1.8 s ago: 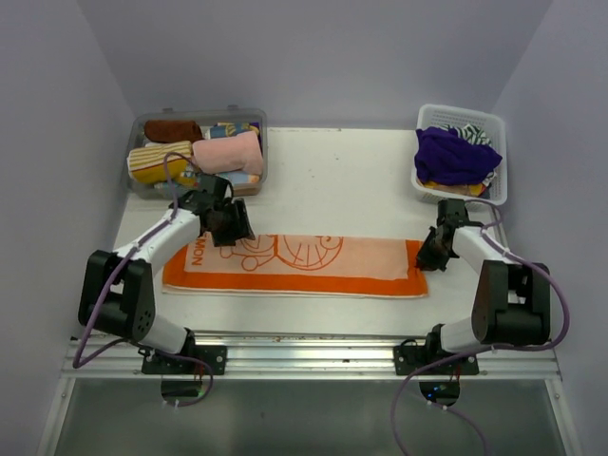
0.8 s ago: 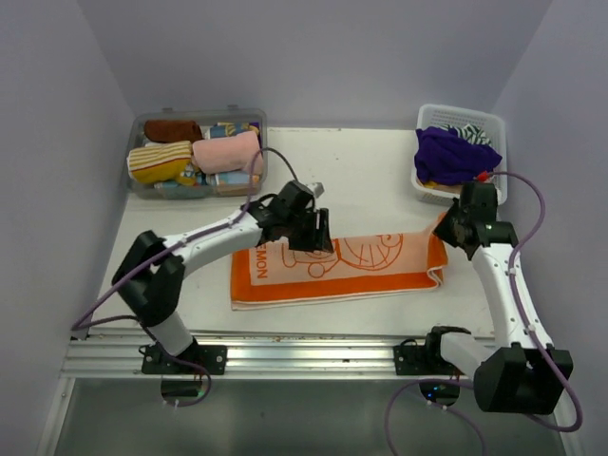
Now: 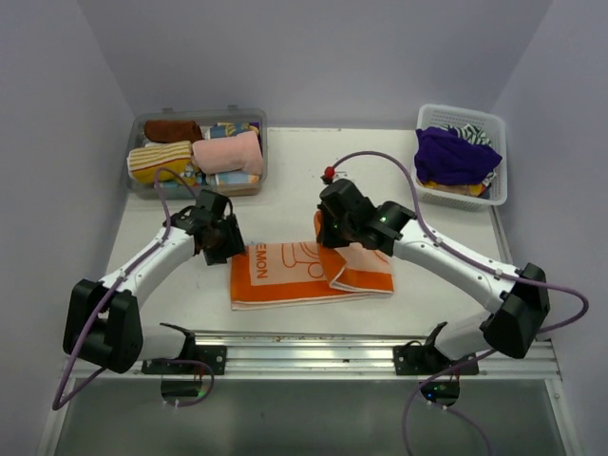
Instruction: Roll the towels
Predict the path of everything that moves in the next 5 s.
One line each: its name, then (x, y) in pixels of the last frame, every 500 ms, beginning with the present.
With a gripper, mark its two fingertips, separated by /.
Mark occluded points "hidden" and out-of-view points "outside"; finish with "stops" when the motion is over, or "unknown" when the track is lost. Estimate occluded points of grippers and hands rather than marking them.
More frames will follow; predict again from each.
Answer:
orange and peach printed towel: (312, 272) (301, 274) (295, 276) stops
robot's left gripper: (227, 260)/(245, 253) (216, 279)/(225, 275) (222, 277)/(228, 273) (222, 279)/(228, 276) (216, 276)/(225, 270) (239, 240)/(249, 236) (237, 259)/(246, 256) (234, 257)/(243, 254) (238, 276)/(246, 274) (236, 272)/(245, 270) (238, 280)/(247, 277)
robot's right gripper: (321, 239)/(321, 239) (277, 246)/(277, 246) (251, 262)/(251, 262) (242, 263)/(242, 263) (238, 259)/(257, 253) (339, 220)/(348, 220) (337, 236)/(339, 236) (339, 233)/(342, 233) (336, 239)/(340, 239) (339, 244)/(342, 244) (338, 236)/(342, 236)

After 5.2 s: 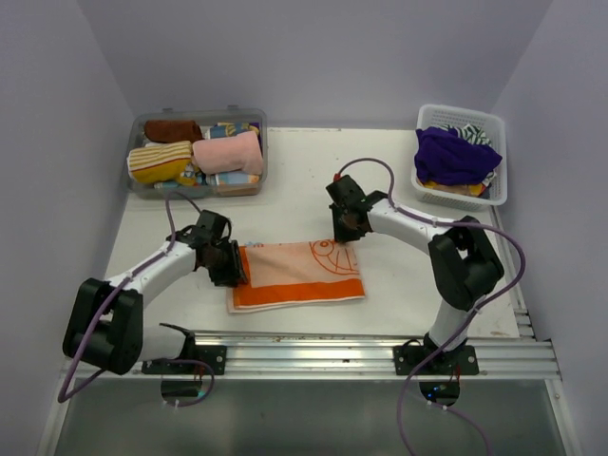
orange and peach printed towel: (295, 275) (294, 279) (295, 281) (304, 279) (319, 264) (320, 263) (319, 264) (318, 264) (316, 254) stops
robot's left gripper: (237, 284)/(247, 281) (241, 261)/(250, 259) (238, 246)/(247, 243) (245, 267)/(253, 265) (278, 221)/(287, 220) (288, 272)/(297, 272) (296, 296)/(305, 296) (300, 309)/(308, 309) (292, 275)/(300, 274) (275, 278)/(285, 277) (273, 306)/(286, 307)
robot's right gripper: (339, 240)/(343, 240) (349, 275)/(353, 275) (335, 273)/(340, 273) (312, 270)/(317, 269) (334, 263)/(340, 262) (342, 289)/(348, 288) (348, 299)/(354, 298) (338, 304)/(344, 304) (328, 293)/(334, 292) (331, 282)/(339, 281) (337, 303)/(355, 301)

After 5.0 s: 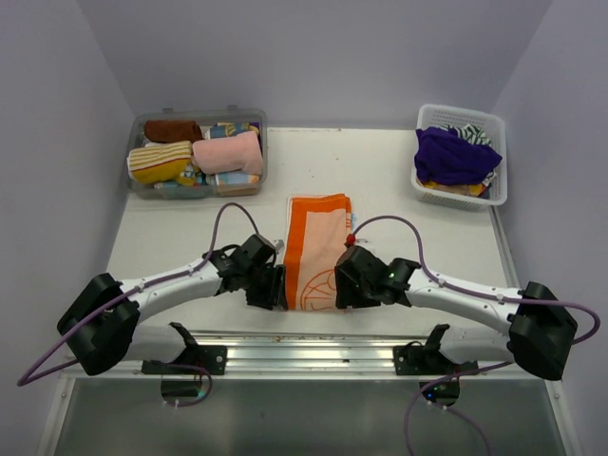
orange and peach printed towel: (316, 254) (316, 254) (316, 254) (316, 253) (317, 247) (318, 240) (318, 237) (317, 236) (318, 236) (320, 238) (324, 245)
robot's left gripper: (273, 307)/(287, 307) (276, 309)/(288, 309) (282, 310)/(283, 310) (282, 310)/(282, 310) (290, 288)/(290, 288) (288, 263)/(288, 263) (291, 255)/(291, 255) (284, 241)/(291, 240) (298, 252)/(302, 251) stops
robot's right gripper: (337, 304)/(356, 302) (342, 309)/(359, 308) (353, 305)/(369, 304) (339, 312)/(347, 310) (338, 294)/(339, 294) (342, 266)/(342, 266) (342, 259)/(342, 259) (341, 257)/(341, 257) (340, 258)/(340, 258) (340, 255)/(349, 254) (335, 256)/(336, 256)

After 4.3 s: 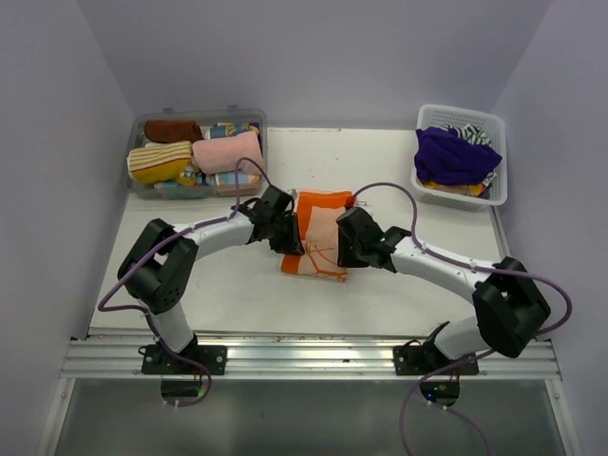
orange and peach printed towel: (319, 236) (323, 243) (326, 250) (329, 256) (330, 256) (331, 256) (329, 256) (326, 260) (325, 262) stops
robot's left gripper: (299, 252)/(303, 252) (299, 252)/(302, 251) (295, 252)/(299, 252) (297, 253)/(300, 253) (298, 254)/(301, 254) (293, 251)/(300, 250) (275, 231)/(286, 228) (261, 244)/(280, 237) (269, 262)/(291, 254) (279, 269)/(294, 262) (285, 266)/(287, 265)
robot's right gripper: (339, 261)/(347, 261) (334, 249)/(336, 249) (320, 277)/(320, 276) (315, 277)/(328, 272) (295, 296)/(312, 279) (304, 285)/(306, 284) (301, 285)/(303, 285) (299, 286)/(300, 285) (300, 288)/(301, 288) (301, 289)/(302, 289) (290, 286)/(308, 276)

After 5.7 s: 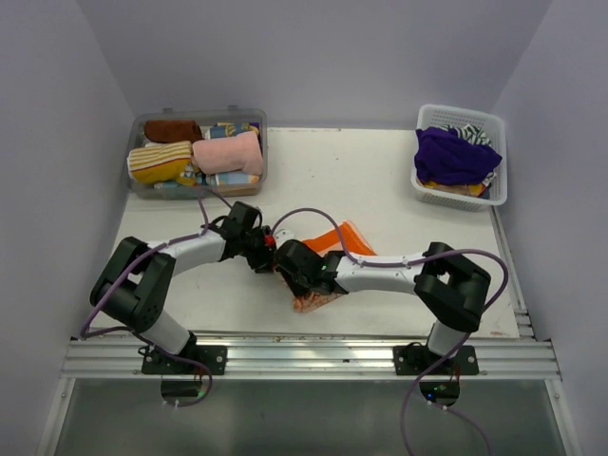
orange and peach printed towel: (325, 266) (326, 268) (329, 277) stops
robot's left gripper: (280, 268)/(288, 263) (265, 249)/(281, 240) (280, 256)/(296, 249) (293, 257)/(308, 252) (307, 260)/(320, 255) stops
robot's right gripper: (293, 284)/(293, 284) (293, 278)/(294, 278) (298, 280)/(299, 280) (300, 281)/(300, 281) (303, 282)/(303, 283) (309, 273)/(314, 276) (317, 280)/(330, 277) (316, 279)/(322, 276) (308, 286)/(334, 277) (309, 288)/(318, 285) (313, 297)/(314, 296)

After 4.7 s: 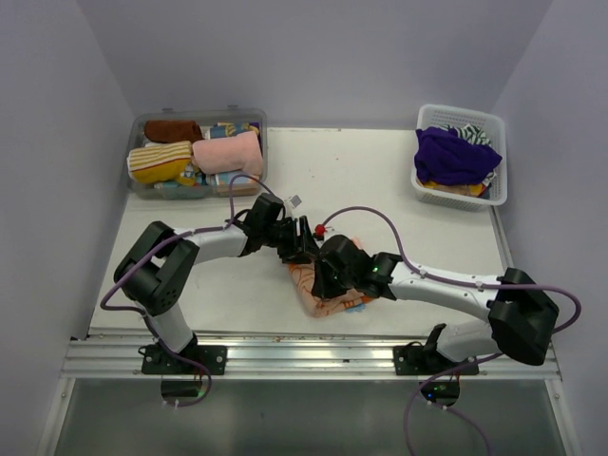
orange and peach printed towel: (333, 279) (331, 279) (331, 279) (331, 277) (333, 276) (326, 273) (311, 271) (296, 280) (297, 282) stops
robot's left gripper: (310, 262)/(323, 257) (310, 262)/(323, 258) (310, 262)/(323, 258) (310, 262)/(323, 258) (309, 262)/(322, 258) (301, 256)/(316, 251) (264, 239)/(283, 231) (247, 267)/(269, 254) (258, 277)/(274, 267) (270, 274)/(281, 266) (270, 274)/(282, 265)
robot's right gripper: (314, 292)/(315, 292) (314, 299)/(316, 298) (313, 290)/(328, 284) (300, 294)/(313, 285) (303, 299)/(322, 286) (311, 288)/(312, 288) (288, 288)/(290, 287) (279, 293)/(281, 292) (281, 292)/(283, 292) (286, 288)/(305, 284) (270, 298)/(290, 279)

